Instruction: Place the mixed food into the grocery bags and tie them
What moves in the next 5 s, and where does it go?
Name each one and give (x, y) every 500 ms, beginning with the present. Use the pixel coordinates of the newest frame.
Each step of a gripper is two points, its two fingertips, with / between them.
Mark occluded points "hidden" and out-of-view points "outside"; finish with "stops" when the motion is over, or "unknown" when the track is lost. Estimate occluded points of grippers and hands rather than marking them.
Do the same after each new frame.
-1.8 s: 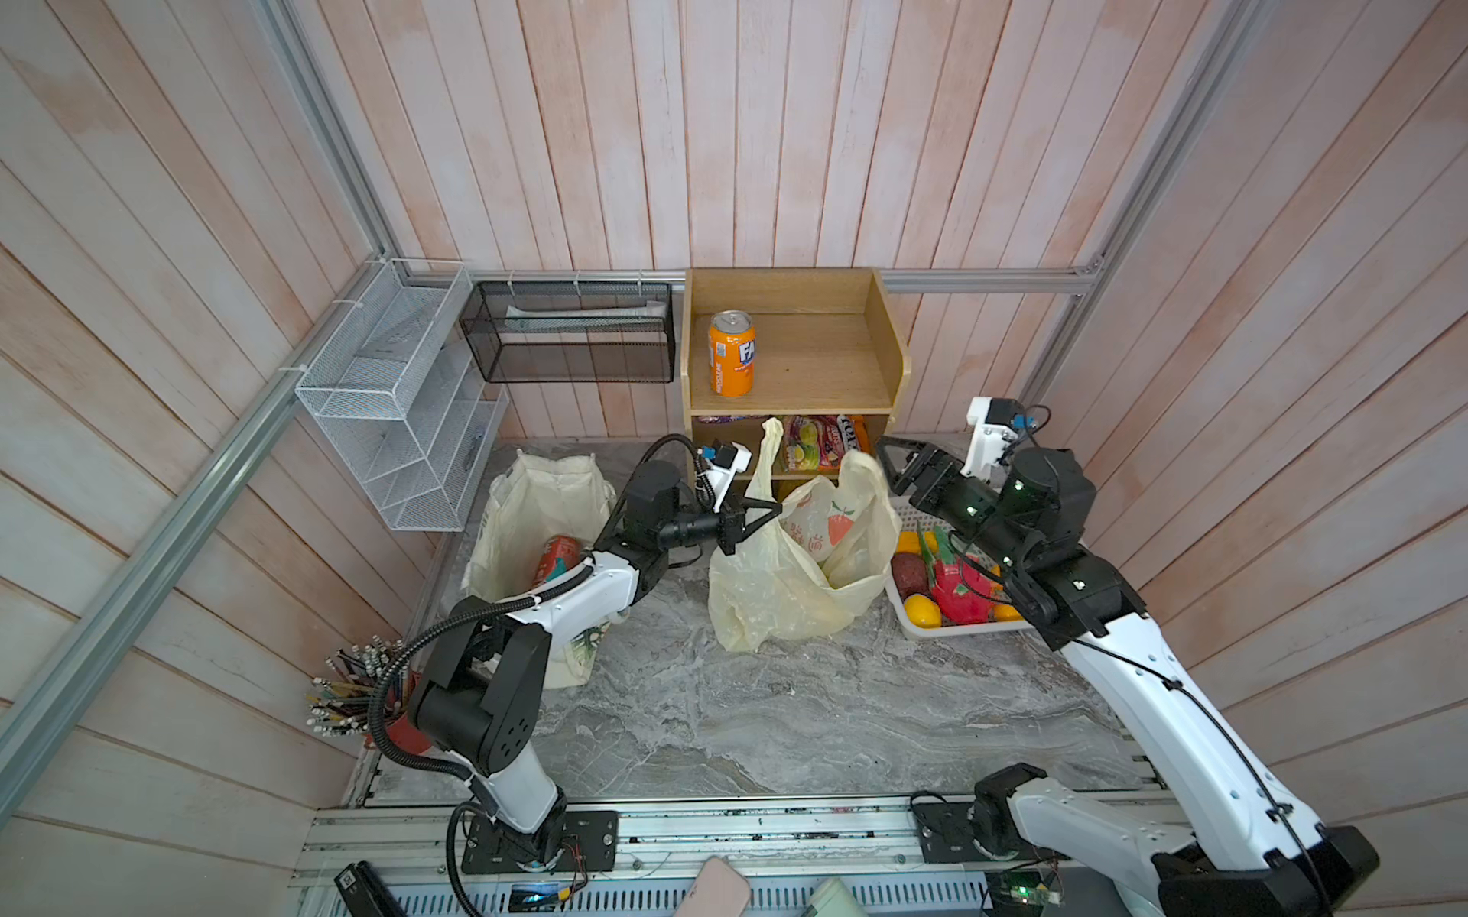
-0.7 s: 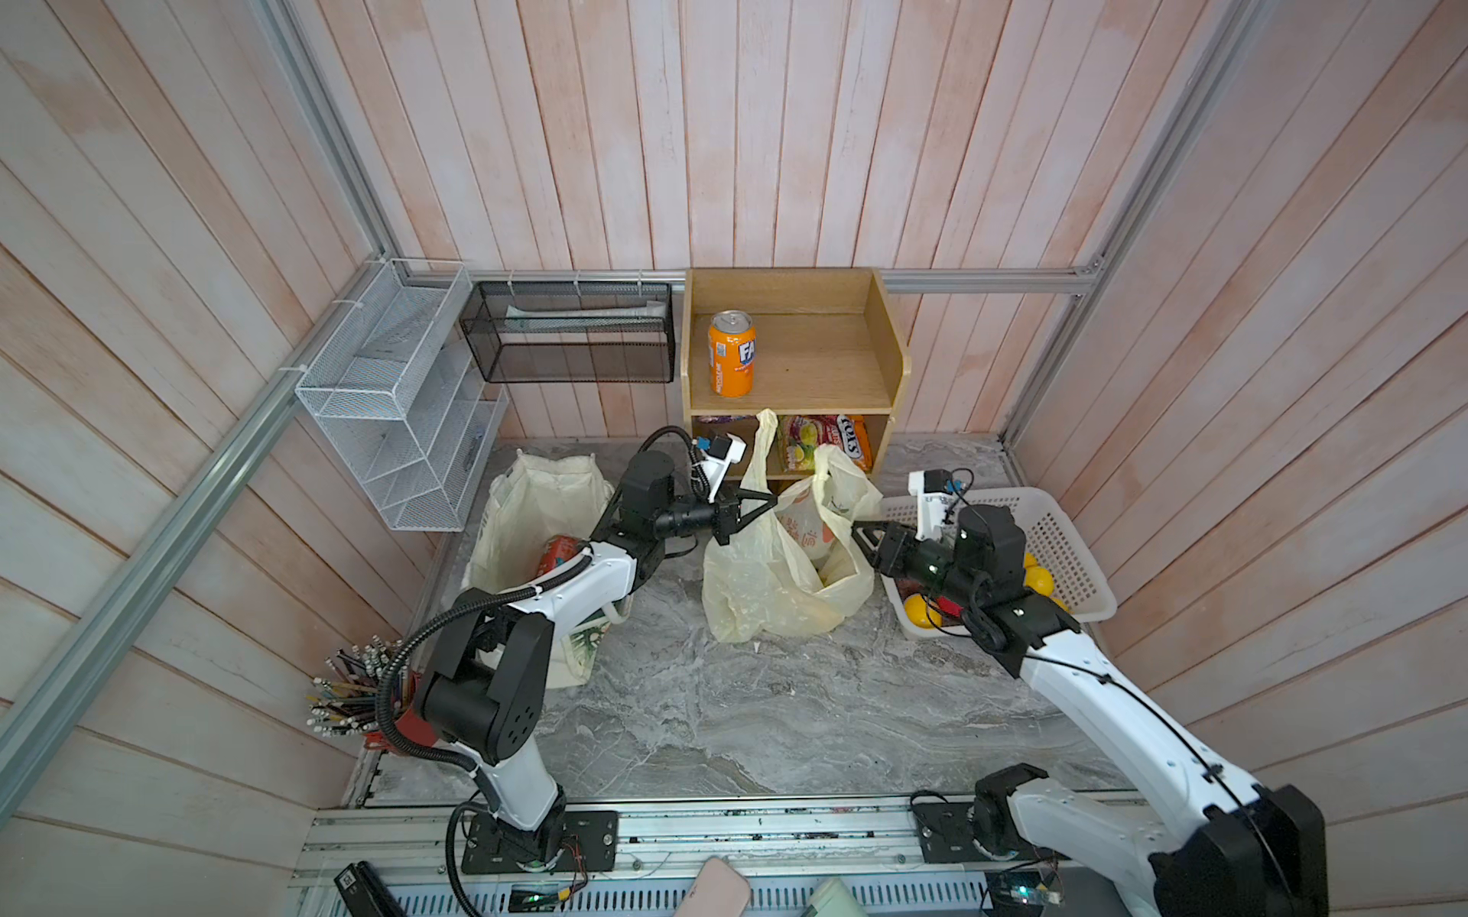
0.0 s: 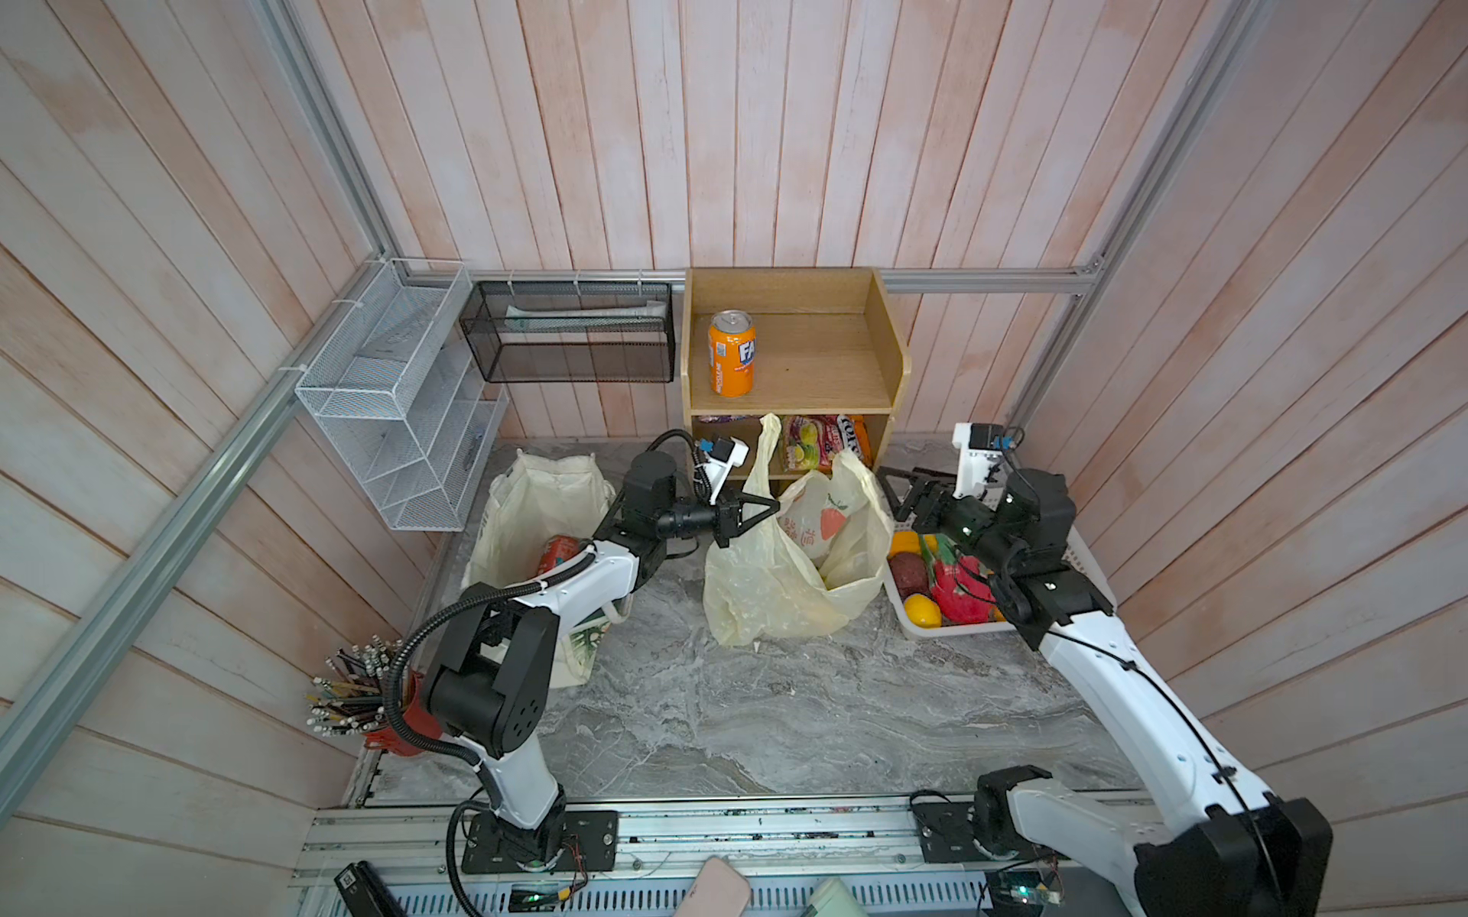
robot's right gripper: (880, 471)/(912, 472) (894, 521)/(932, 507) (864, 527)/(898, 513) (832, 486)/(871, 465) (855, 472)/(856, 472) (871, 494)/(872, 495) (889, 484)/(915, 499) (892, 451)/(930, 446) (804, 455)/(856, 426) (834, 455)/(875, 434) (865, 429)/(866, 428)

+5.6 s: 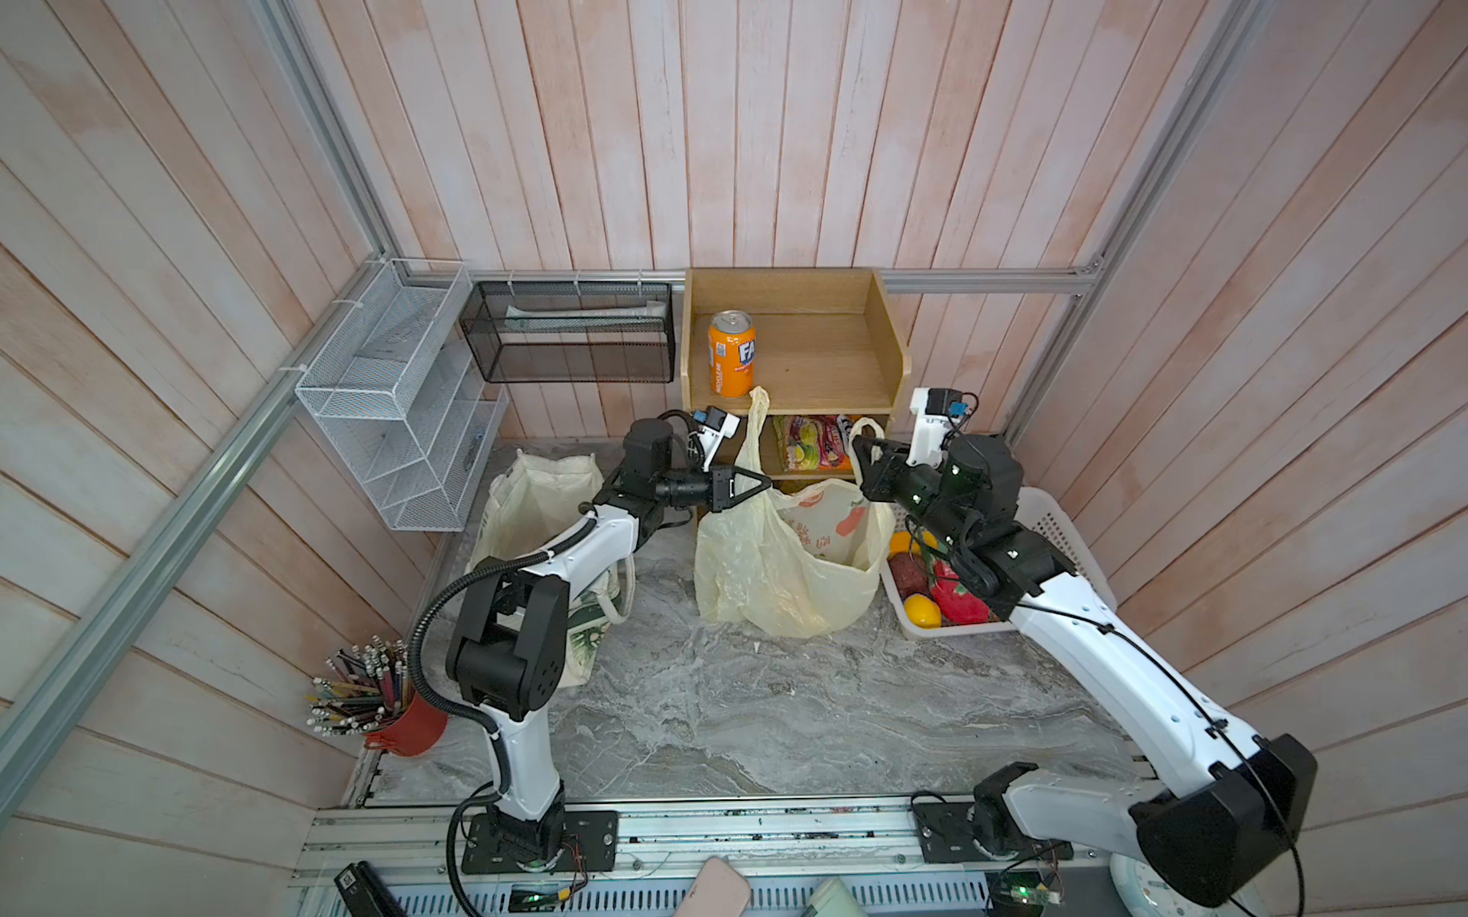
robot's right gripper: (854, 438)/(862, 439) (895, 437)/(937, 427) (903, 521)/(937, 505) (875, 522)/(907, 511) (837, 504)/(875, 484) (849, 499)/(896, 482) (867, 480)/(889, 472) (866, 480)/(868, 479) (837, 503)/(868, 484) (845, 522)/(894, 494) (849, 532)/(903, 508)

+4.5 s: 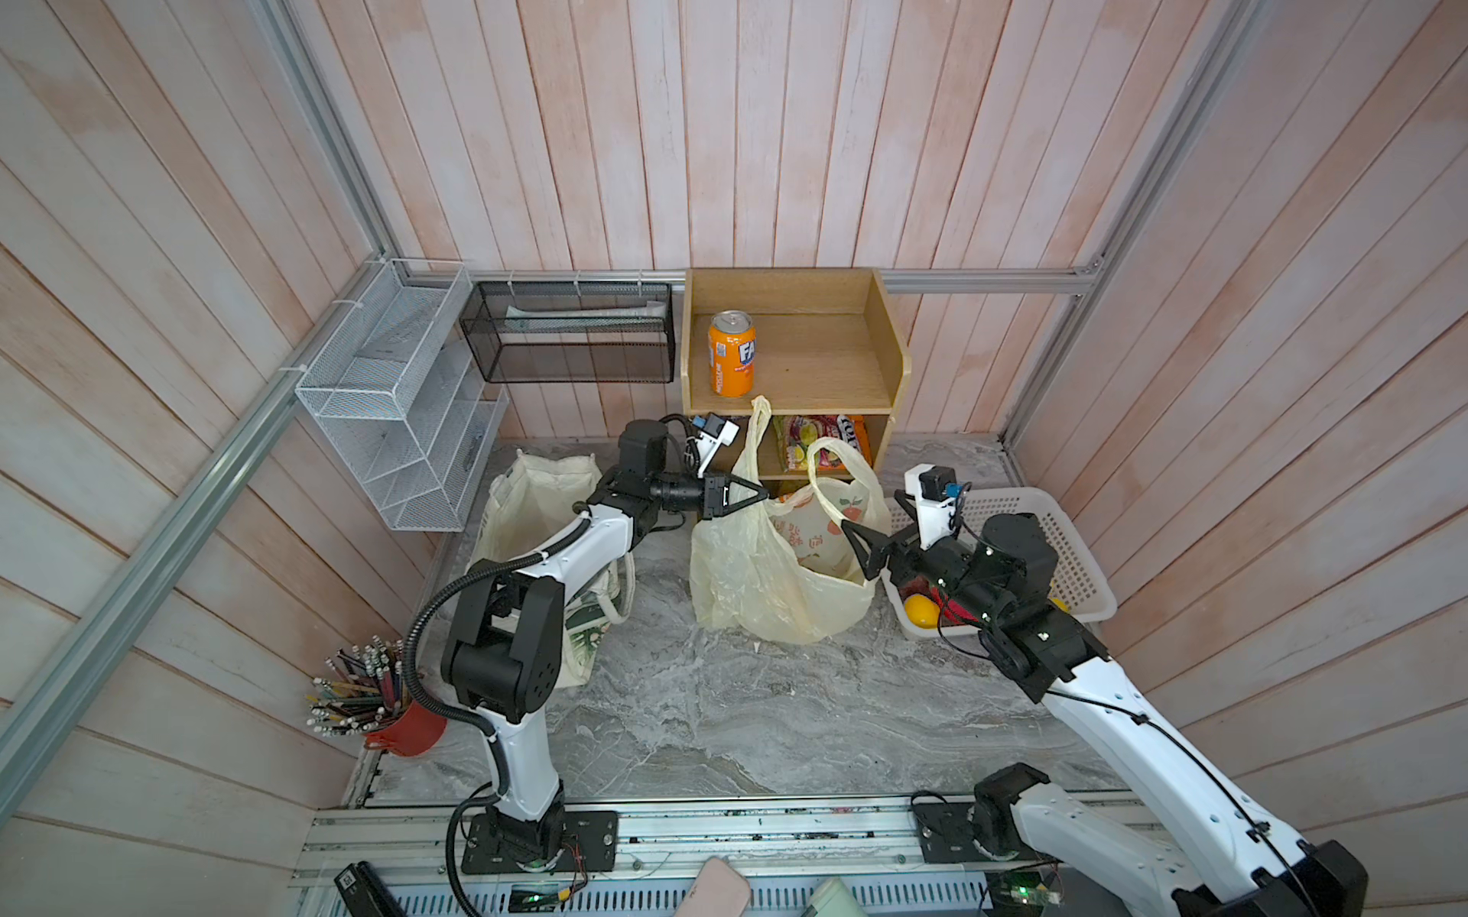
pale yellow plastic bag: (784, 548) (786, 546) (787, 544) (787, 541) (786, 540) (782, 541) (771, 558) (773, 562) (771, 564) stops
robot's right gripper: (845, 522)/(894, 494) (849, 532)/(903, 508) (863, 492)/(913, 473) (844, 476)/(887, 453) (852, 462)/(853, 462) (825, 486)/(826, 485) (815, 488)/(817, 487) (807, 487)/(809, 486) (802, 496)/(803, 495) (793, 512)/(794, 511) (791, 522)/(792, 521)

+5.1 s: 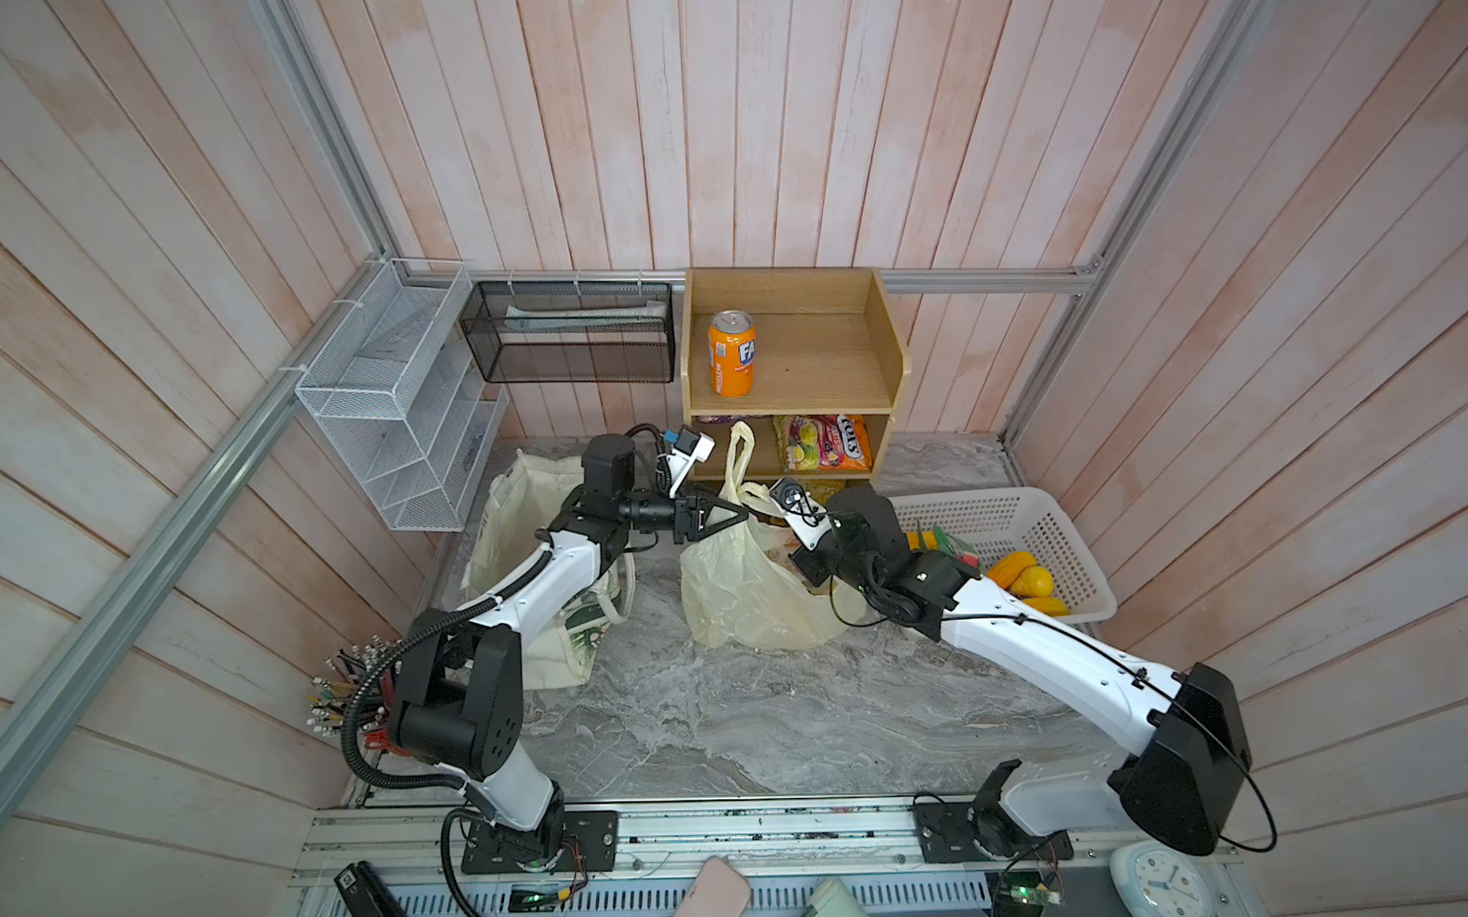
robot's right gripper: (791, 523)/(792, 522) (791, 525)/(792, 524) (810, 517)/(812, 516) (822, 520)/(823, 519) (785, 534)/(786, 533) (785, 528)/(786, 527) (784, 529)/(785, 528) (782, 529)/(783, 528) (781, 529)/(782, 528) (796, 522)/(810, 508) (821, 465)/(858, 440)

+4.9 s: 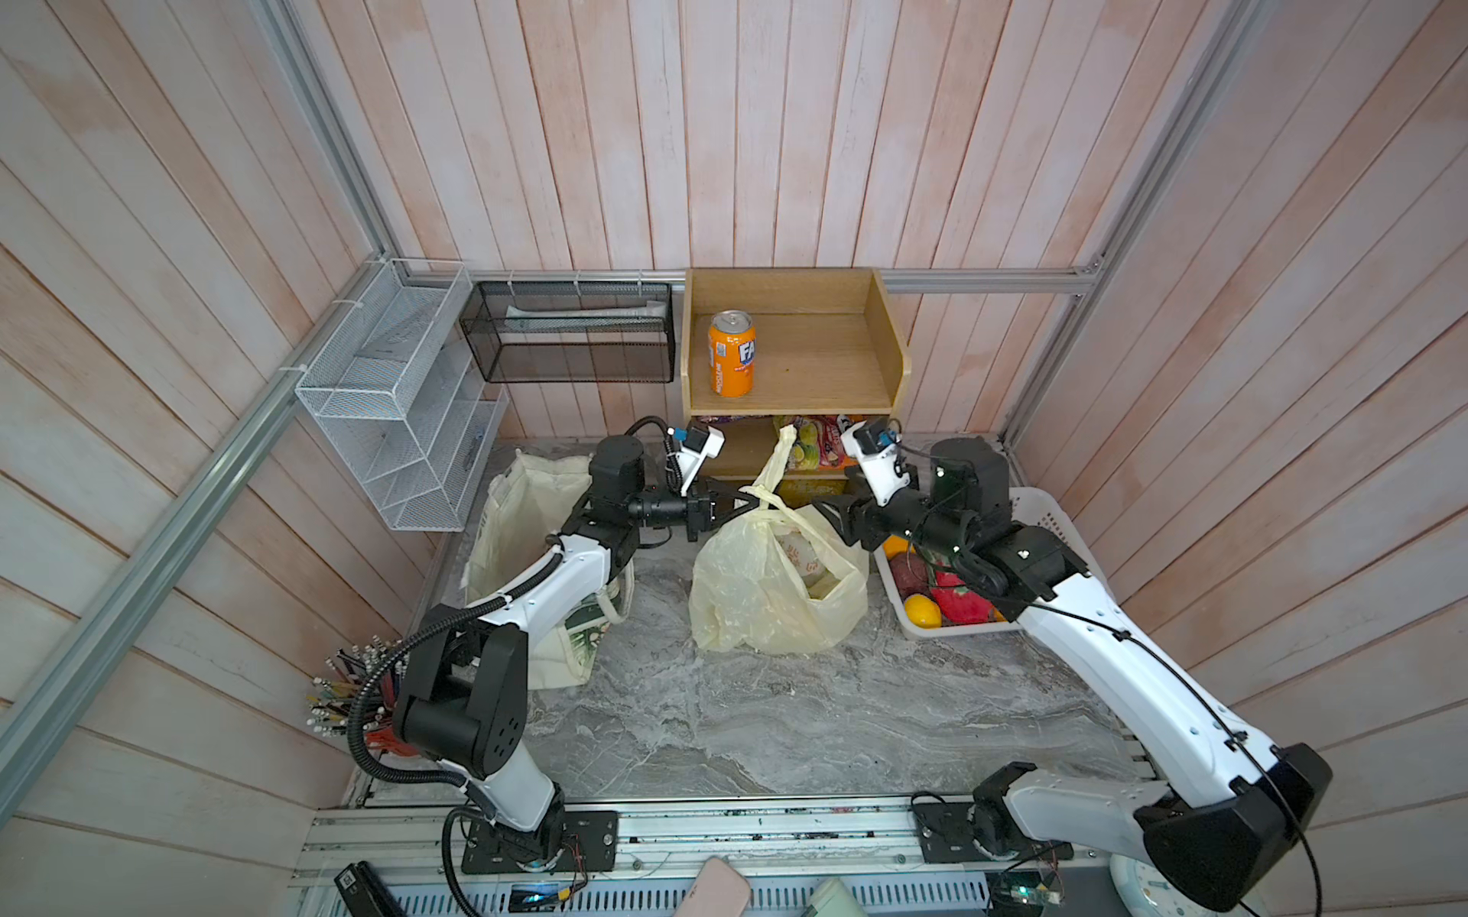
robot's left gripper: (758, 502)/(758, 502) (758, 502)/(758, 502) (758, 502)/(758, 502) (758, 501)/(758, 501) (752, 495)/(752, 495) (756, 499)/(756, 499) (741, 506)/(746, 511) (739, 517)/(746, 525) (765, 511)/(771, 521) stops
robot's right gripper: (813, 498)/(845, 472) (799, 405)/(835, 392) (776, 416)/(800, 407) (775, 430)/(775, 430) (751, 492)/(752, 491) (755, 538)/(756, 537) (760, 531)/(761, 530) (761, 531)/(762, 530) (764, 543)/(765, 542) stops

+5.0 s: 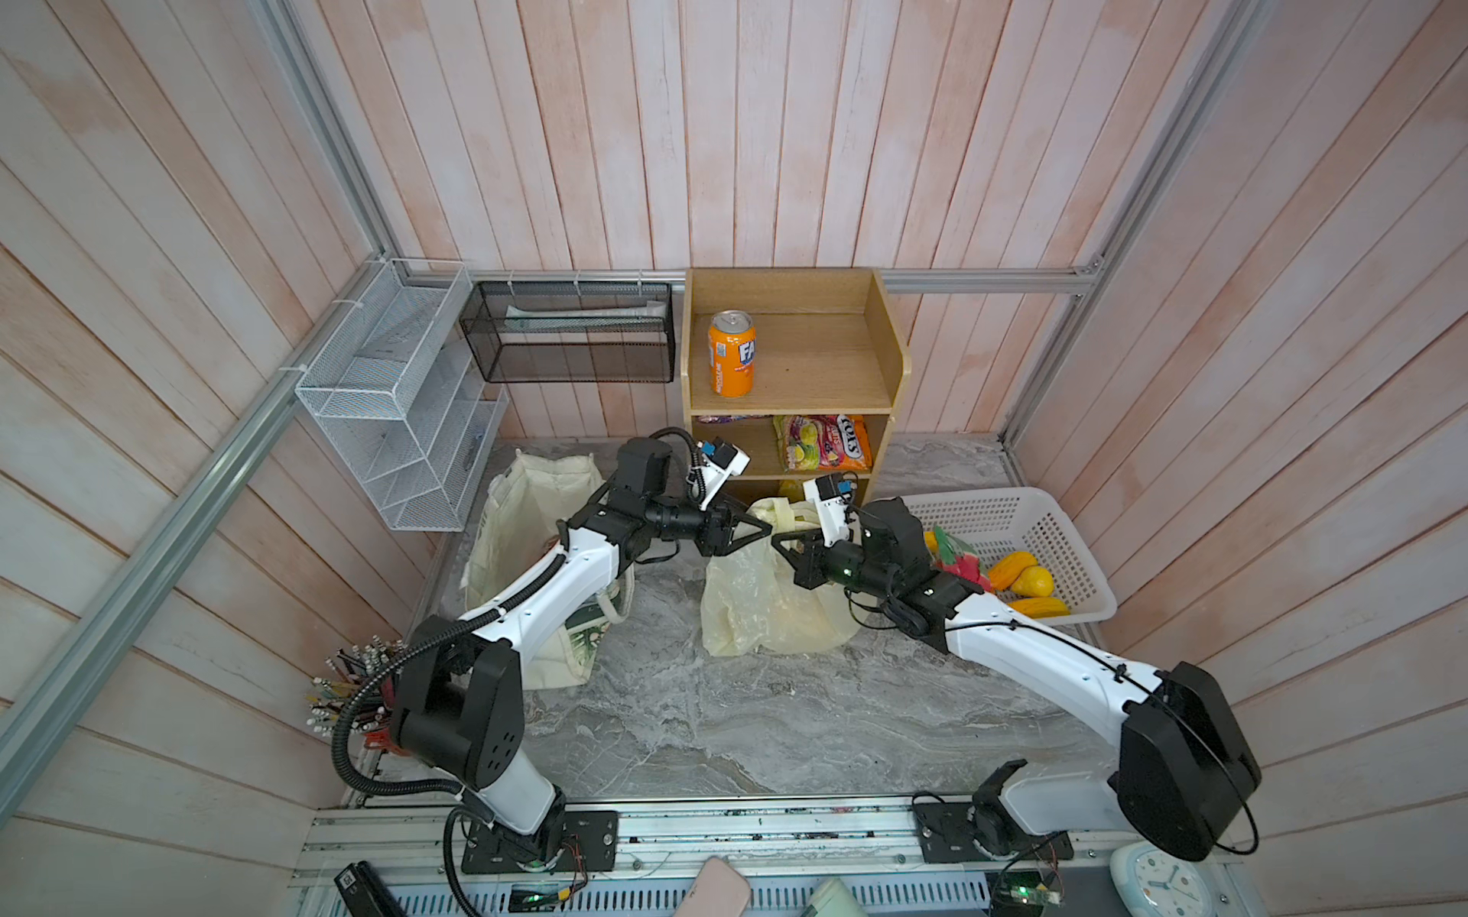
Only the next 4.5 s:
pale yellow plastic bag: (780, 580) (780, 575) (780, 578) (782, 582) (785, 585) (789, 557) (791, 551) (792, 558) stops
robot's left gripper: (759, 516)/(771, 531) (772, 507)/(784, 522) (781, 495)/(794, 510) (783, 505)/(795, 519) (789, 524)/(789, 524) (782, 495)/(782, 495) (790, 494)/(790, 494) (795, 505)/(795, 505) stops
robot's right gripper: (773, 540)/(774, 539) (772, 538)/(773, 538) (773, 541)/(774, 541) (777, 543)/(778, 543) (787, 542)/(788, 541) (827, 515)/(841, 522) (806, 504)/(812, 522) (801, 485)/(803, 507) (808, 493)/(807, 517) (811, 513)/(809, 539)

